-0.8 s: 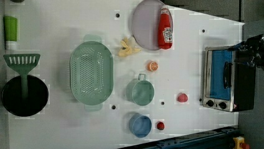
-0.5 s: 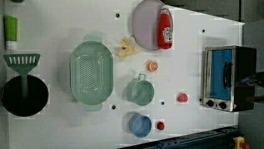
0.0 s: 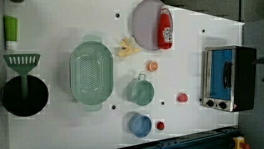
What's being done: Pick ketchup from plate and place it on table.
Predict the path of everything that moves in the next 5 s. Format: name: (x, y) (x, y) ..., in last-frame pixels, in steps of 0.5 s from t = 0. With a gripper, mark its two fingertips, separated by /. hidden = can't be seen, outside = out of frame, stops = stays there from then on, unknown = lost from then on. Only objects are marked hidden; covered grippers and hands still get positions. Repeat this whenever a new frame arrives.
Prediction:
red ketchup bottle: (165, 29) (165, 29) (165, 29) (165, 29) (165, 29) (165, 29) (165, 26) (182, 25) (211, 25) (237, 29) (227, 56)
black robot gripper: (253, 62)/(263, 77) (217, 55)/(228, 66) (181, 48)/(193, 55) (168, 40)/(181, 45) (160, 36)/(173, 40) (155, 35)/(165, 38) (155, 33)/(164, 35) (172, 31)/(182, 33) (199, 31)/(210, 33) (224, 35)/(235, 38) (214, 61)/(225, 64)

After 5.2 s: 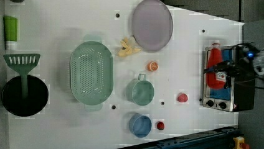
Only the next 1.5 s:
red ketchup bottle: (216, 67) (192, 73) (186, 73) (176, 73)
black robot gripper: (204, 71)/(214, 74) (182, 77)/(192, 79) (176, 76)/(186, 79) (179, 73)/(191, 77)

